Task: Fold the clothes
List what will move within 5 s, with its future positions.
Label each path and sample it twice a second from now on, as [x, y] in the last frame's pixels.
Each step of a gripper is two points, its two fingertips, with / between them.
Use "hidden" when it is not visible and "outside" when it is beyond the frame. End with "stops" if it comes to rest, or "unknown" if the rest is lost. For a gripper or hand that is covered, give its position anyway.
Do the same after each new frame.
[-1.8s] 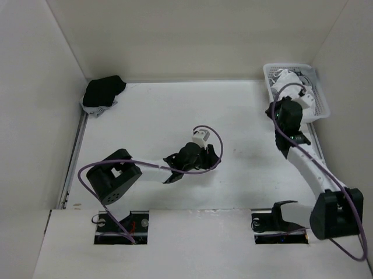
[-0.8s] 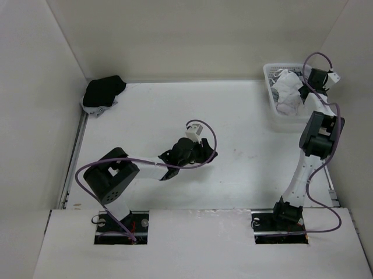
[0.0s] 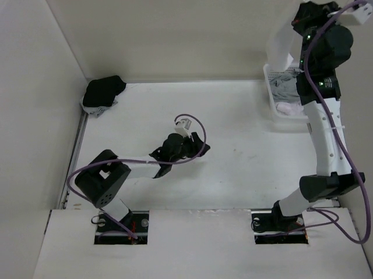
white camisole top: [283, 41] [238, 132] [231, 159] [242, 134] [222, 154] [211, 166] [206, 171] [201, 171] [204, 150] [210, 149] [213, 149]
robot's left gripper: [203, 146]/[209, 146] [173, 139]/[179, 136] [183, 162]/[192, 162] [208, 144]/[209, 144] [181, 120]/[183, 119] [161, 150]/[165, 147] [161, 160]/[167, 159] [180, 169]/[188, 170] [195, 151]/[196, 151] [171, 144]/[177, 142] [164, 164]/[170, 163]
robot's right gripper: outside [258, 73]/[258, 73] [253, 127]/[253, 127] [255, 104]/[255, 104] [197, 123]/[197, 123] [181, 188]/[186, 185] [224, 175]/[229, 176] [227, 181]/[232, 183] [227, 170]/[227, 170] [234, 155]/[234, 155] [240, 156]/[240, 156]

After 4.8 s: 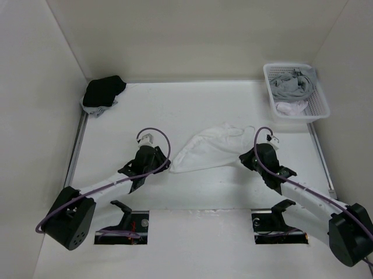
white camisole top: [213, 149] [213, 149] [211, 143] [201, 137] [189, 134] [196, 98] [195, 146] [196, 142] [197, 133] stops
robot's left gripper: [164, 163]/[169, 161] [169, 170]/[173, 169] [170, 150]/[172, 150] [141, 91]/[143, 91] [149, 90]/[151, 90] [148, 87]/[149, 86] [153, 165]/[155, 164] [158, 133]/[159, 132] [161, 106]/[167, 101] [155, 144]/[159, 141] [160, 140]/[162, 138]
robot's right gripper: [240, 156]/[240, 156] [240, 157]/[240, 157] [241, 152]/[241, 152] [262, 109]/[262, 109] [232, 93]/[232, 93] [245, 96]/[245, 96] [228, 182]/[228, 182] [233, 150]/[233, 150] [232, 119]/[236, 122] [232, 142]/[232, 142] [228, 159]/[232, 161]

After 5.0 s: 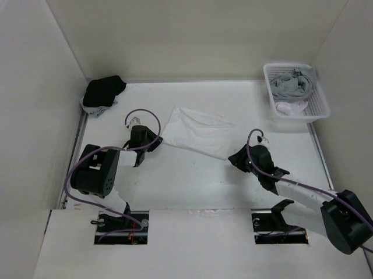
white camisole top: [197, 133] [197, 133] [197, 133] [193, 139] [187, 153] [186, 156] [187, 149] stops
robot's left gripper: [159, 140]/[162, 138] [160, 139]/[161, 138] [161, 140]/[162, 138] [159, 127]/[160, 126] [140, 122]/[141, 121] [154, 132]/[155, 131] [152, 132]/[153, 131] [149, 142]/[150, 141] [153, 136]/[156, 133] [166, 139]/[169, 137] [164, 142]/[167, 139]
robot's right gripper: [229, 157]/[232, 160] [222, 158]/[225, 160] [225, 157]/[226, 158] [228, 151]/[228, 151] [240, 147]/[240, 147] [230, 140]/[230, 140] [229, 140]/[229, 140] [219, 165]/[219, 165] [217, 158]/[217, 158] [218, 159]/[218, 159] [221, 157]/[224, 158]

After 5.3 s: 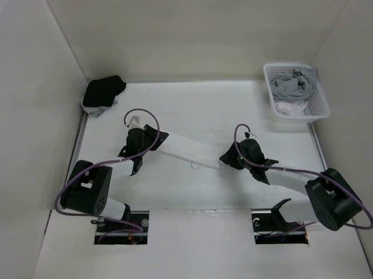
white camisole top: [188, 149] [195, 151] [205, 153] [197, 150] [195, 148] stops
robot's left gripper: [165, 136]/[168, 134] [166, 134]/[169, 131] [170, 137]/[174, 134] [168, 138]/[172, 135] [160, 137]/[164, 134] [159, 141]/[165, 137] [159, 146]/[167, 141] [160, 147]/[168, 143] [171, 143]/[175, 141] [186, 139]/[188, 139] [177, 139]/[179, 138]
robot's right gripper: [220, 158]/[225, 160] [219, 160]/[219, 160] [233, 152]/[233, 152] [200, 133]/[200, 133] [182, 142]/[187, 143] [240, 149]/[243, 151] [247, 147]/[253, 151] [246, 148]/[253, 152] [249, 151]/[249, 151] [224, 143]/[224, 143] [201, 148]/[201, 148]

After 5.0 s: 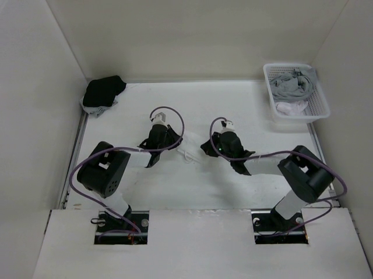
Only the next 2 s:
robot's left gripper: [180, 138]/[182, 138] [170, 140]/[172, 139] [180, 140]/[182, 139] [171, 148]/[175, 146] [150, 143]/[158, 138]
robot's right gripper: [201, 145]/[201, 145] [200, 149]/[200, 149] [200, 148]/[200, 148] [204, 142]/[204, 142] [233, 137]/[239, 139]

